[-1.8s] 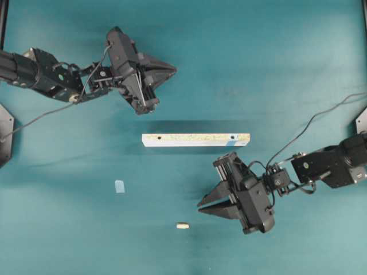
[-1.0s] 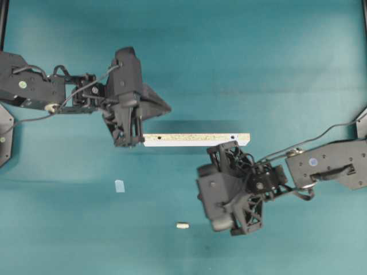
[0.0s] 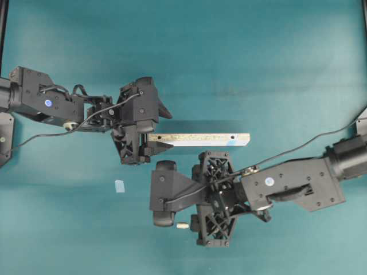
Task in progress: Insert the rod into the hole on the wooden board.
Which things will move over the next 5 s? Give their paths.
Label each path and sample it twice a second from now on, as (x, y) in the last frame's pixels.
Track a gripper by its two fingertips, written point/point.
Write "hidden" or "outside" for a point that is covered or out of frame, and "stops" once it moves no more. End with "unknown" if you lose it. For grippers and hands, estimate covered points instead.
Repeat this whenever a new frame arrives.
robot's left gripper: (171, 113)/(172, 150) (165, 115)/(166, 151) (165, 114)/(166, 151) (164, 115)/(165, 151) stops
robot's right gripper: (184, 219)/(189, 187) (175, 229)/(182, 200) (167, 232)/(173, 205) (163, 240)/(168, 212) (164, 240)/(169, 212) (165, 238)/(169, 211) (166, 231)/(168, 217) (165, 231)/(167, 218) (166, 226)/(167, 222) (166, 225)/(167, 221) (156, 208)/(157, 203)

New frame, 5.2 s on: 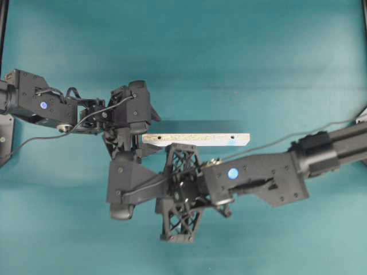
small wooden rod: hidden (170, 164) (197, 150) (208, 140) (216, 138) (225, 132) (232, 133) stops
robot's left gripper: (160, 116)/(161, 152) (160, 115)/(162, 151) (178, 119)/(180, 155) (187, 126)/(188, 154) (186, 133)/(187, 148) (189, 136)/(190, 149) (187, 138)/(187, 149) stops
robot's right gripper: (153, 199)/(154, 194) (161, 170)/(161, 165) (195, 151)/(195, 146) (206, 139)/(206, 134) (216, 139)/(216, 135) (226, 134)/(225, 129) (232, 135)/(232, 131) (233, 132)/(233, 128) stops

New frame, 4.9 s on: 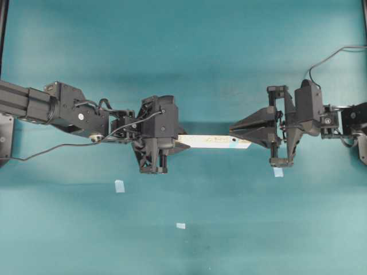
robot's right gripper: (233, 131)/(232, 127) (231, 133)/(231, 129) (231, 135)/(231, 131) (231, 137)/(231, 133) (230, 137)/(230, 133) (233, 138)/(232, 134) (238, 141)/(238, 137) (238, 142)/(238, 139) (238, 143)/(238, 139) (240, 143)/(240, 139) (240, 152)/(240, 132)

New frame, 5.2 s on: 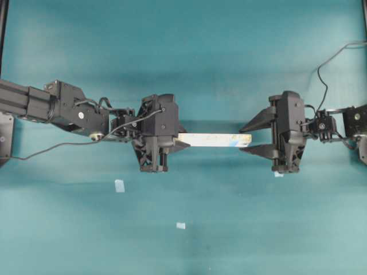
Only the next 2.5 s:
robot's left gripper: (187, 134)/(187, 145) (187, 134)/(187, 145) (186, 123)/(186, 154) (179, 118)/(179, 150) (179, 114)/(179, 147) (159, 110)/(159, 145)
robot's right gripper: (240, 152)/(240, 129) (240, 149)/(240, 125) (242, 147)/(242, 123) (242, 147)/(242, 123) (253, 144)/(252, 120) (264, 143)/(263, 118)

